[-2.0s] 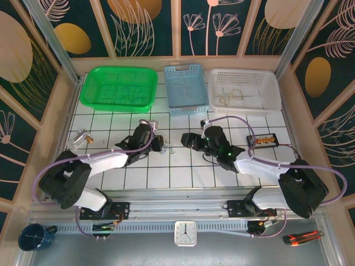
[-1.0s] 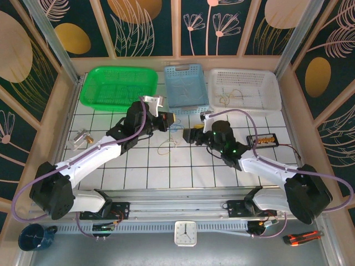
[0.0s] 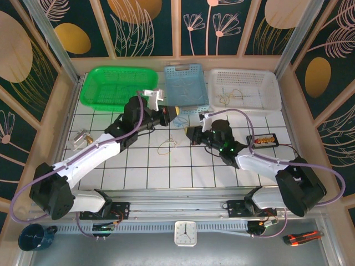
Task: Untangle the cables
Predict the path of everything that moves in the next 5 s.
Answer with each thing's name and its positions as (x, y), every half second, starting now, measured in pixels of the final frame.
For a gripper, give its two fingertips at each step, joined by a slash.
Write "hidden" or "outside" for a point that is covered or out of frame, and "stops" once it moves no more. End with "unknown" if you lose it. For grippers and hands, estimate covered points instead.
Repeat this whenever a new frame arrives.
blue cable: (180, 122) (188, 121) (189, 131) (190, 141) (190, 146) (190, 146) (190, 146) (191, 147) (190, 148) stops
robot's left gripper: (177, 109)/(177, 109) (178, 91)/(178, 91) (175, 68)/(175, 68) (172, 95)/(177, 96) (169, 147)/(177, 149) (175, 152)/(184, 155) (182, 155)/(182, 155) (181, 155)/(181, 155) (179, 157)/(179, 157) stops
robot's right gripper: (186, 129)/(186, 129) (194, 124)/(194, 124) (195, 138)/(201, 138) (197, 137)/(205, 138) (200, 139)/(210, 140) (201, 134)/(211, 136) (201, 134)/(210, 136) (196, 134)/(206, 135) (194, 135)/(197, 135) (193, 133)/(200, 133) (193, 141)/(202, 141)

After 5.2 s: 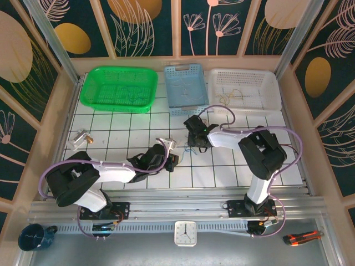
blue cable: (188, 151) (188, 152) (187, 140) (187, 125) (161, 97) (134, 76) (126, 74) (130, 84) (133, 90) stops
robot's left gripper: (178, 157)/(178, 157) (177, 158)/(177, 158) (175, 148)/(175, 148) (154, 111)/(154, 111) (142, 71)/(142, 71) (121, 34)/(121, 34) (109, 38)/(109, 38) (101, 63)/(121, 59) (114, 76)/(133, 72) (123, 109)/(139, 104) (139, 123)/(153, 121)
robot's right gripper: (192, 141)/(200, 141) (195, 140)/(195, 140) (211, 129)/(211, 129) (232, 127)/(232, 127) (216, 125)/(221, 127) (200, 110)/(210, 114) (205, 115)/(215, 119) (193, 128)/(205, 130) (176, 137)/(184, 137) (174, 135)/(175, 135) (178, 120)/(178, 120)

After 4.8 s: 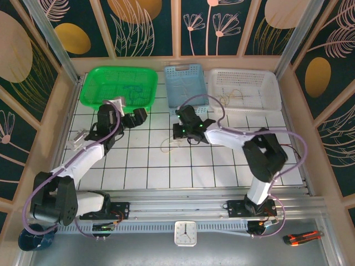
yellow cable: (169, 145) (174, 139) (179, 133) (184, 127) (186, 122) (183, 119) (183, 120) (178, 125) (172, 118) (200, 91) (223, 74)
white cable: (175, 141) (178, 132) (181, 123) (185, 118) (185, 112) (183, 108) (184, 104) (207, 95) (234, 95) (231, 115) (229, 130)
robot's left gripper: (129, 115)/(144, 111) (148, 122)/(161, 123) (158, 119)/(171, 122) (164, 124)/(176, 129) (169, 131)/(180, 137) (178, 125)/(189, 132) (185, 120)/(189, 123) (180, 131)/(181, 131) (169, 125)/(169, 125) (198, 87)/(199, 87) (220, 76)/(223, 78)
robot's right gripper: (176, 131)/(176, 131) (185, 112)/(185, 112) (188, 111)/(188, 111) (189, 109)/(189, 109) (190, 100)/(190, 100) (189, 96)/(189, 96) (183, 96)/(183, 96) (220, 71)/(220, 71) (241, 80)/(241, 80) (238, 110)/(238, 110) (237, 117)/(237, 117)

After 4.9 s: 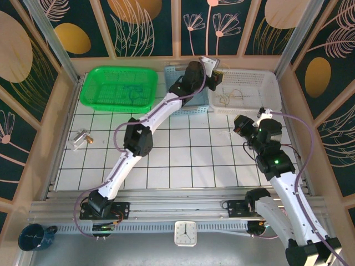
yellow cable: (223, 70) (223, 91) (223, 100) (223, 100) (223, 100) (223, 100) hidden (223, 100) stops
white cable: (230, 131) (228, 128) (225, 122) (221, 115) (215, 107) (200, 103) (189, 105) (183, 107) (181, 106) (184, 97) (186, 88)
robot's left gripper: (221, 74)/(221, 74) (214, 78)/(228, 84) (210, 67)/(226, 74) (197, 68)/(215, 76) (172, 96)/(189, 104) (170, 121)/(183, 128) (172, 115)/(181, 122) (174, 115)/(181, 121) (178, 116)/(178, 117) (174, 125)/(174, 125) (167, 116)/(167, 116)
robot's right gripper: (237, 117)/(237, 117) (237, 116)/(237, 116) (236, 109)/(236, 109) (230, 103)/(230, 103) (223, 96)/(223, 96) (207, 90)/(207, 90) (195, 92)/(195, 92) (190, 94)/(190, 94) (191, 93)/(191, 93) (226, 72)/(226, 72) (216, 65)/(216, 65)

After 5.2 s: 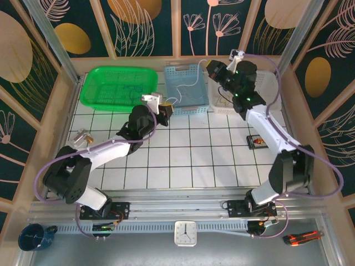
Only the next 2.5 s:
white cable: (187, 84) (187, 66) (183, 93) (185, 99) stops
robot's left gripper: (170, 105)/(171, 105) (164, 99)/(178, 103) (153, 100)/(170, 103) (133, 102)/(153, 102) (94, 119)/(114, 113) (93, 127)/(112, 123)
robot's right gripper: (208, 63)/(208, 63) (194, 52)/(194, 52) (182, 70)/(188, 74) (186, 74)/(201, 77) (232, 109)/(252, 114) (242, 124)/(262, 128)

